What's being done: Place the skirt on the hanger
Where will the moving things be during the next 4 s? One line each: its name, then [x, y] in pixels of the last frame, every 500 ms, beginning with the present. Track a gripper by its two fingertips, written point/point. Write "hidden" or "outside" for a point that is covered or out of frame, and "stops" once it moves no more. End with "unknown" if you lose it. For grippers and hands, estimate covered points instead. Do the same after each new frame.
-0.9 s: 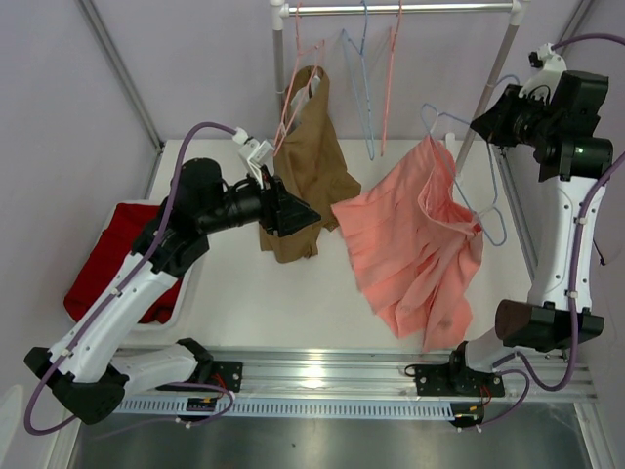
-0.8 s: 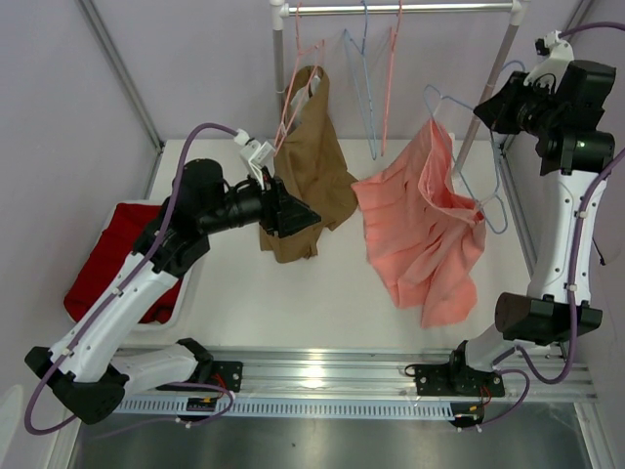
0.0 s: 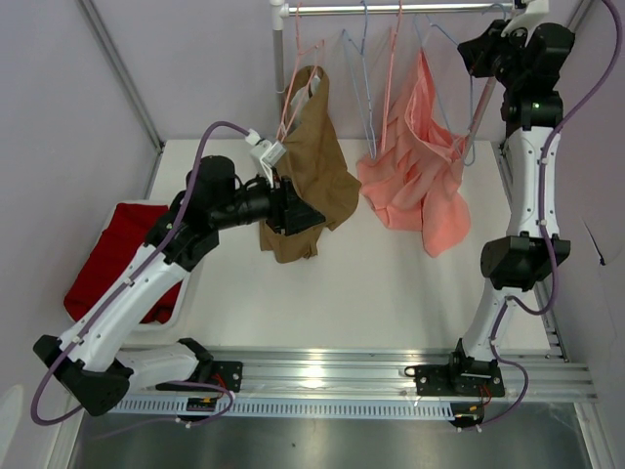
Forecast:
pink pleated skirt: [418, 164] [415, 150] [411, 140] [407, 142] [408, 146] [414, 157] stops
blue wire hanger: [452, 76] [448, 68] [444, 64] [440, 71] [442, 74] [451, 76] stops
robot's left gripper: [315, 209]/[325, 216] [319, 211]/[329, 217] [320, 211]/[330, 217] [320, 214]/[330, 220] [319, 217]/[329, 224] [316, 218]/[327, 225] [314, 218]/[326, 225] [302, 218]/[316, 227] [274, 224]/[291, 231]
robot's right gripper: [463, 45]/[464, 45] [459, 36]/[460, 36] [458, 25]/[459, 25] [450, 32]/[451, 32] [451, 38]/[452, 38] [453, 49]/[458, 49] [460, 53]/[478, 55] [465, 75]/[489, 82] [395, 212]/[418, 218]

